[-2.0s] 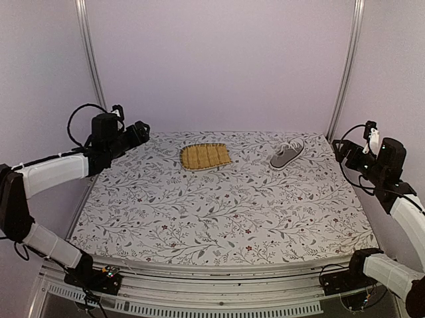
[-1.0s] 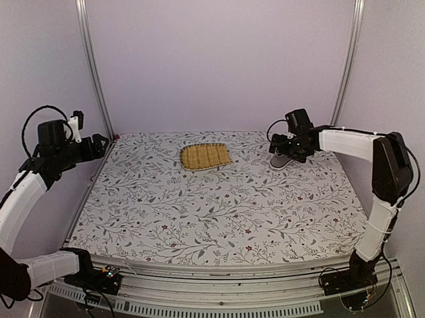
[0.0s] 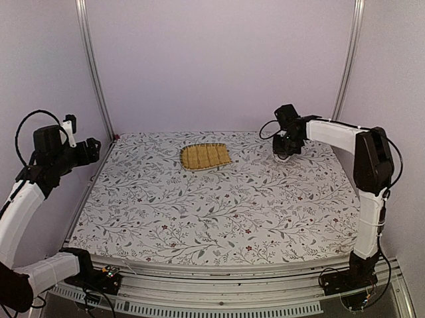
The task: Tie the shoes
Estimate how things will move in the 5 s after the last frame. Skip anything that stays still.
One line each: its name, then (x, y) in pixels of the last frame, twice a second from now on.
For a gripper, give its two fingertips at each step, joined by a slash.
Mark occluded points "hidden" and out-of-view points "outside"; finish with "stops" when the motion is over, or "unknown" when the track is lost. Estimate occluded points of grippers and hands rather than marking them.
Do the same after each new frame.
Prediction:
gray sneaker with white laces: (287, 147) (248, 183) (228, 212) (225, 221) stops
robot's left gripper: (79, 148)/(100, 144) (79, 149)/(100, 145) (83, 150)/(103, 146) (103, 151)/(122, 149) (177, 191)/(193, 193) (173, 196)/(190, 198) (195, 196)/(210, 205) (221, 195)/(230, 203) (200, 192)/(200, 192) (180, 197)/(180, 197) (180, 198)/(180, 198)
robot's right gripper: (280, 150)/(281, 150) (253, 177)/(254, 176) (239, 220)/(241, 220) (227, 217)/(249, 210) (227, 209)/(240, 206) (223, 219)/(227, 218) (233, 200)/(233, 200) (235, 192)/(235, 191) (223, 187)/(234, 183) (209, 204)/(220, 200) (207, 215)/(215, 211)

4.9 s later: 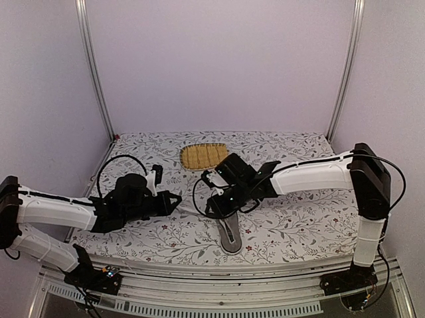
robot's left gripper: (180, 198)/(180, 198) (180, 198)/(180, 198) (173, 201)/(173, 201) (168, 196)/(168, 196) (164, 200)/(164, 200) (170, 201)/(170, 201) (174, 200)/(174, 200) (176, 199)/(176, 199) (177, 197)/(177, 197) (189, 193)/(189, 193) (188, 194)/(188, 194)
robot's right gripper: (206, 214)/(214, 210) (222, 204)/(222, 204) (240, 208)/(241, 208) (237, 196)/(238, 196) (242, 220)/(243, 219) (241, 213)/(254, 211) (224, 216)/(236, 211) (223, 218)/(231, 214) (231, 215)/(232, 215) (248, 222)/(253, 220) (233, 217)/(239, 215)

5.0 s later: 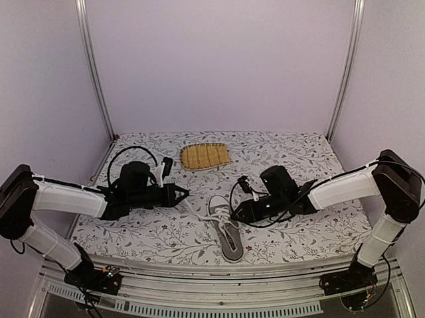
robot's left gripper: (188, 194)/(188, 194) (187, 193)/(187, 193) (207, 195)/(207, 195) (228, 208)/(228, 208) (232, 207)/(232, 207) (231, 207)/(232, 208) (230, 207)/(231, 208) (230, 205)/(230, 206) (230, 205)/(231, 207) (227, 205)/(228, 206) (224, 205)/(224, 205)
robot's right gripper: (232, 217)/(238, 216) (232, 219)/(233, 219) (256, 213)/(257, 213) (247, 196)/(248, 196) (239, 187)/(239, 187) (237, 184)/(238, 184) (236, 184)/(237, 184) (235, 183)/(236, 183) (234, 181)/(235, 181) (239, 200)/(246, 200) (240, 206)/(248, 205)

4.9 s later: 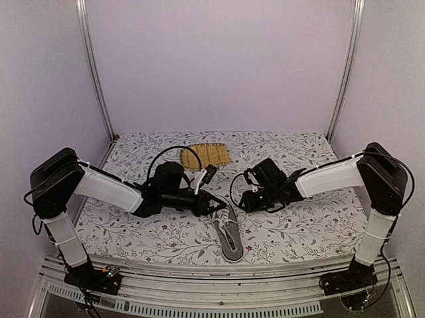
robot's left gripper: (224, 204)/(225, 205) (223, 204)/(224, 205) (224, 201)/(227, 203) (229, 202)/(232, 204) (233, 201)/(237, 204) (238, 197)/(241, 199) (237, 203)/(237, 203) (225, 204)/(225, 204) (222, 197)/(222, 197) stops
robot's right gripper: (241, 205)/(248, 205) (239, 205)/(241, 205) (245, 182)/(246, 182) (236, 172)/(236, 172) (232, 166)/(232, 166) (229, 165)/(229, 165) (222, 172)/(227, 172) (238, 183)/(245, 181) (228, 203)/(231, 200) (219, 207)/(223, 202) (212, 202)/(215, 197)

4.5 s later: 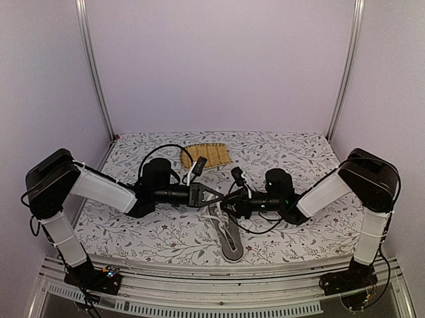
robot's left gripper: (222, 197)/(222, 197) (222, 197)/(222, 197) (220, 197)/(220, 197) (219, 199)/(220, 199) stops
robot's right gripper: (218, 206)/(222, 201) (212, 201)/(214, 197) (223, 200)/(224, 200) (233, 200)/(233, 200) (235, 204)/(235, 204) (234, 204)/(237, 201) (235, 201)/(239, 196) (225, 203)/(228, 199) (231, 199)/(231, 199) (237, 196)/(238, 196) (234, 201)/(234, 201)

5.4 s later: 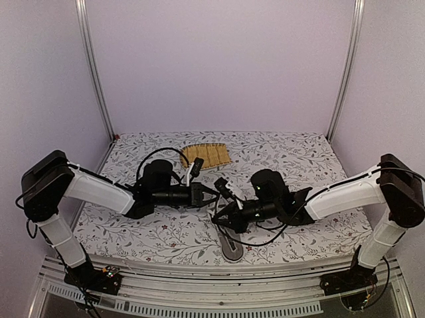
gray sneaker with white laces: (226, 228) (225, 229) (223, 230) (222, 230) (222, 230) (222, 230) (222, 228) (221, 223) (209, 213) (222, 206) (225, 225)
robot's left gripper: (220, 196)/(220, 196) (218, 195)/(218, 195) (217, 196)/(217, 196) (218, 197)/(218, 197) (218, 197)/(218, 197) (217, 196)/(217, 196) (217, 195)/(217, 195) (219, 195)/(219, 195) (215, 191)/(215, 191) (220, 196)/(220, 196) (237, 192)/(237, 192)
robot's right gripper: (212, 221)/(212, 221) (215, 205)/(215, 205) (218, 204)/(218, 204) (214, 209)/(214, 209) (216, 205)/(216, 205) (215, 203)/(215, 203) (216, 209)/(216, 209) (220, 198)/(220, 198) (215, 192)/(216, 192) (217, 198)/(218, 197) (231, 194)/(231, 194)

